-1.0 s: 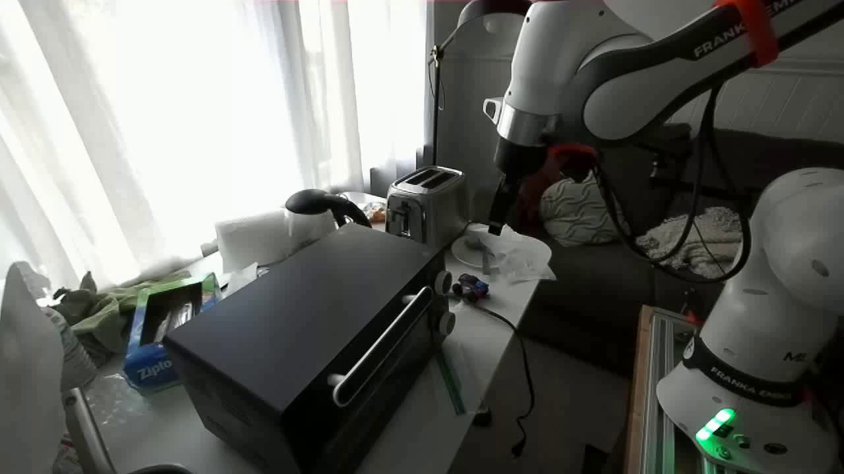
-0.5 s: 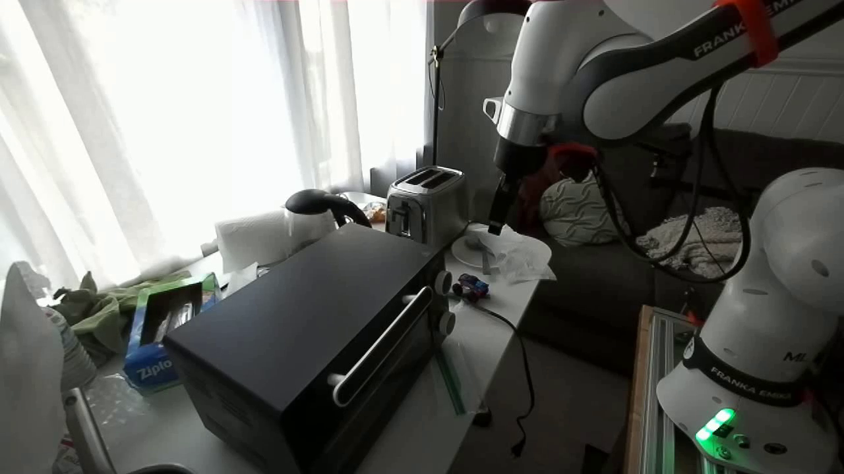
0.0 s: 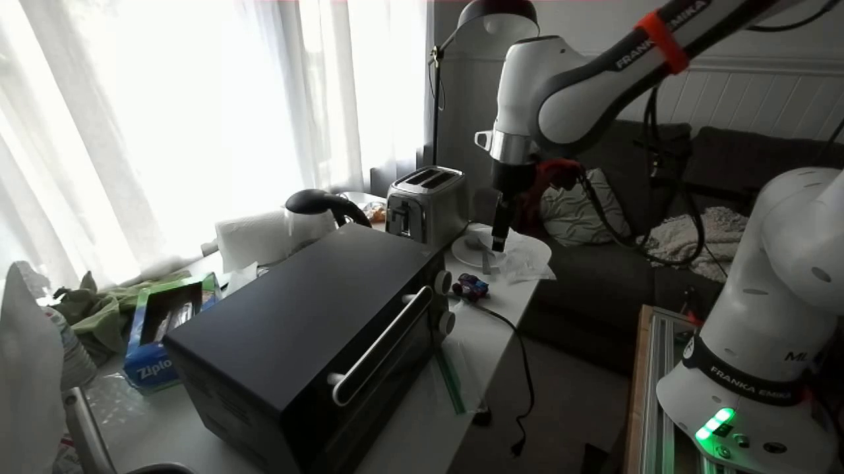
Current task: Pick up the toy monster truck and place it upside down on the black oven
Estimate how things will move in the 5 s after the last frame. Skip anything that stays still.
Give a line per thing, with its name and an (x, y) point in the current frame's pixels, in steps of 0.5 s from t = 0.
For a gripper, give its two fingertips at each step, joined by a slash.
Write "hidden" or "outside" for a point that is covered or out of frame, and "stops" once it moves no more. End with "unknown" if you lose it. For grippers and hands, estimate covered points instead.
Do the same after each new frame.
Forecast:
toy monster truck: (471, 287) (471, 287) (471, 287) (470, 287) (464, 284) (461, 265) (462, 223) (458, 193) (457, 193) (455, 191) (422, 223)
gripper: (504, 227)/(497, 248) (491, 247)/(488, 268) (490, 276)/(477, 294) (473, 279)/(456, 295) (465, 284)/(452, 295) (464, 261)/(455, 270) (463, 204)/(456, 214) (461, 172)/(457, 183) (456, 161)/(460, 174) (433, 172)/(449, 188) (391, 215)/(416, 229)

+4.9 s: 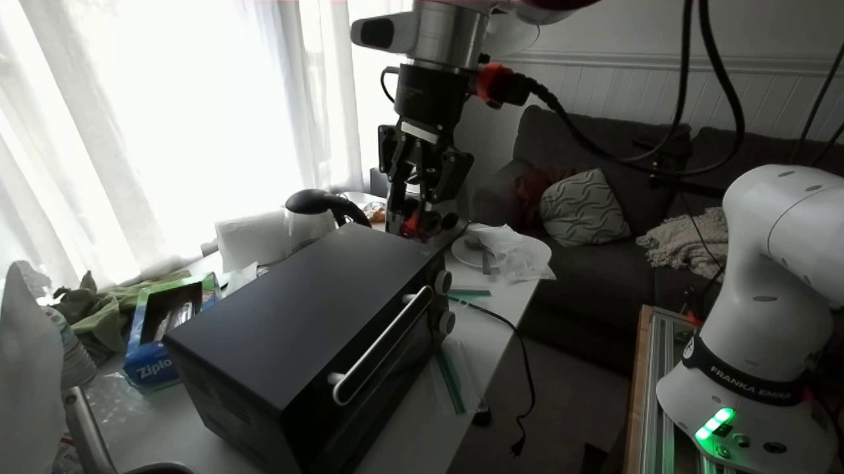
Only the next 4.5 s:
toy monster truck: (425, 221) (402, 236) (393, 237) (378, 247) (356, 267) (349, 276) stops
gripper: (397, 209)/(421, 224) (373, 227)/(398, 241) (372, 226)/(398, 240) (348, 237)/(375, 253) (330, 258)/(357, 274) (320, 275)/(346, 291) (300, 258)/(345, 286) (327, 211)/(357, 238) (384, 153)/(397, 173) (402, 140)/(395, 156)

